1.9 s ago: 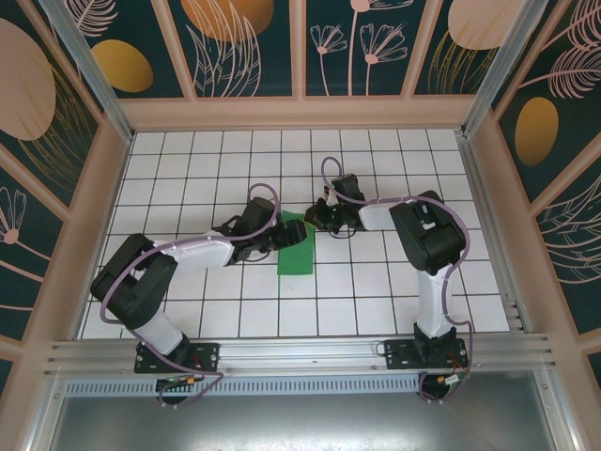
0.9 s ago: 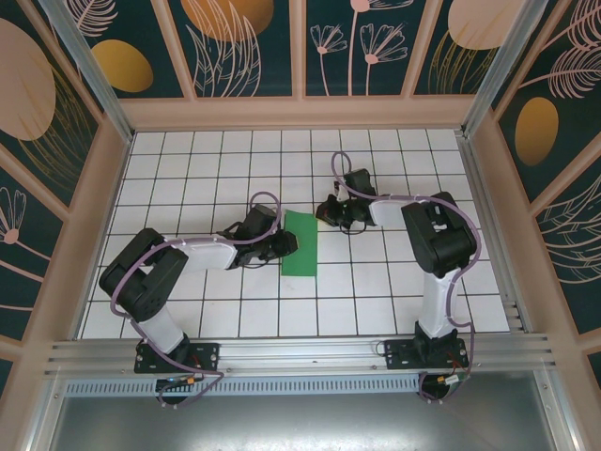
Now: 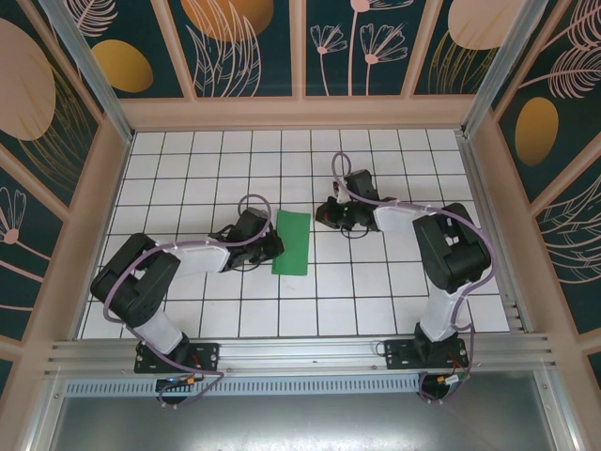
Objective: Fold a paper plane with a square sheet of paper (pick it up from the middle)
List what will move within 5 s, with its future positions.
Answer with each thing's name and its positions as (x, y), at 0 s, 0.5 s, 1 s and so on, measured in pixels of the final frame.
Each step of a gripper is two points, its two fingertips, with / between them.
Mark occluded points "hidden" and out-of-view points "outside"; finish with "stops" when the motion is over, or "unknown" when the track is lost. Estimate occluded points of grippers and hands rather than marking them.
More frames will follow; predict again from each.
robot's left gripper: (279, 248)/(281, 247) (276, 246)/(279, 245) (280, 256)/(288, 252) (284, 258)/(291, 255) (289, 251)/(297, 247) (289, 252)/(294, 249) (289, 250)/(291, 249) (289, 250)/(291, 249) (289, 250)/(291, 249) (290, 247)/(293, 246) (298, 243)/(300, 242)
robot's right gripper: (315, 218)/(316, 218) (299, 241)/(299, 242) (297, 244)/(297, 244) (297, 244)/(297, 244) (298, 243)/(298, 243) (308, 234)/(313, 237) (300, 246)/(307, 250) (297, 250)/(302, 253) (296, 251)/(297, 251) (299, 244)/(299, 244) (302, 244)/(302, 244)

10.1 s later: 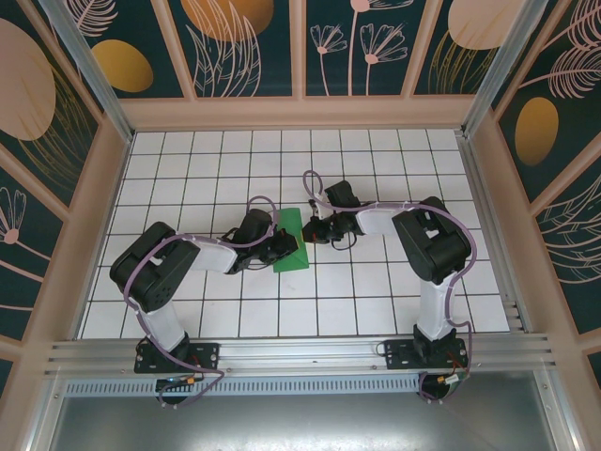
robot's right gripper: (303, 238)/(303, 238) (303, 238)/(303, 238) (302, 237)/(302, 237) (302, 237)/(302, 237) (302, 238)/(303, 238) (303, 238)/(303, 238) (303, 239)/(304, 239) (309, 231)/(315, 232) (307, 243)/(314, 244) (299, 245)/(306, 247) (295, 238)/(303, 239)

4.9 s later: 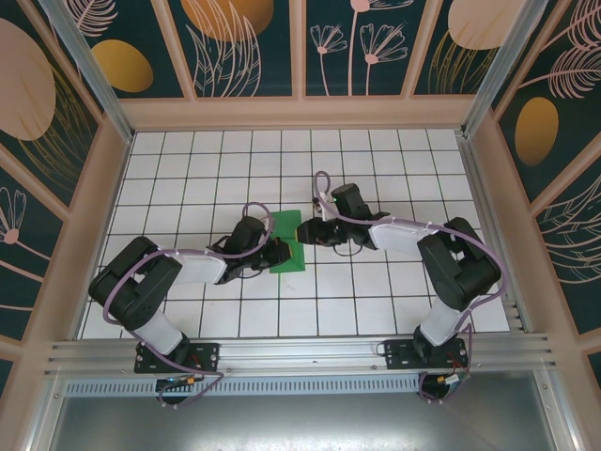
robot's left gripper: (289, 253)/(290, 252) (289, 253)/(290, 253) (289, 251)/(290, 250) (283, 245)/(285, 244) (290, 246)/(293, 245) (294, 242)/(297, 241) (295, 245)/(297, 244) (295, 246)/(298, 245) (288, 246)/(292, 244) (285, 260)/(286, 259) (271, 263)/(272, 262)
robot's right gripper: (295, 237)/(304, 238) (293, 239)/(298, 239) (295, 240)/(295, 240) (294, 240)/(294, 240) (299, 237)/(299, 237) (300, 236)/(300, 236) (301, 235)/(301, 235) (301, 234)/(301, 234) (302, 236)/(303, 236) (307, 241)/(308, 241) (298, 247)/(298, 247)

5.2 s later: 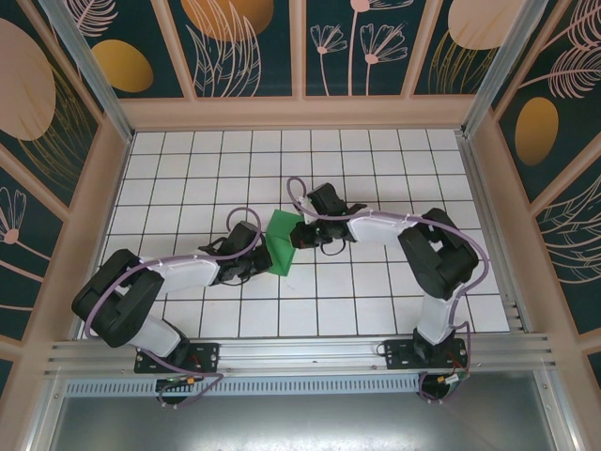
robot's left gripper: (267, 262)/(268, 261) (275, 247)/(277, 246) (283, 253)/(285, 253) (286, 251)/(287, 250) (287, 253)/(288, 252) stops
robot's right gripper: (292, 242)/(293, 242) (291, 243)/(291, 243) (293, 242)/(293, 242) (291, 244)/(292, 244) (292, 244)/(292, 244) (293, 244)/(294, 243) (294, 242)/(294, 242) (294, 243)/(295, 242) (296, 244)/(296, 244) (295, 243)/(295, 243) (300, 234)/(304, 234)

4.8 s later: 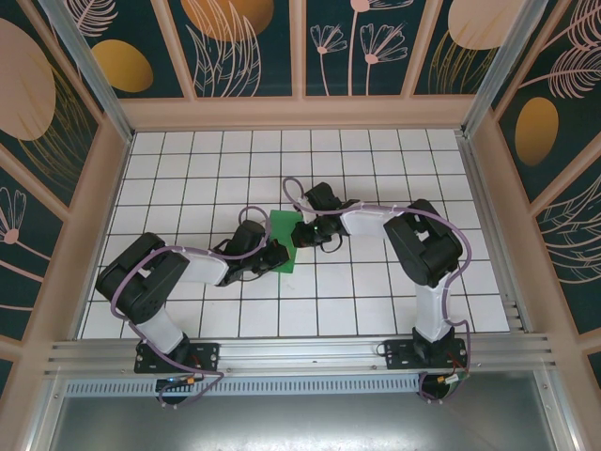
robot's left gripper: (287, 256)/(288, 255) (286, 256)/(288, 255) (286, 256)/(287, 255) (286, 242)/(288, 242) (282, 246)/(284, 246) (278, 246)/(280, 245) (272, 242)/(273, 242) (262, 227)/(263, 227) (276, 240)/(277, 240) stops

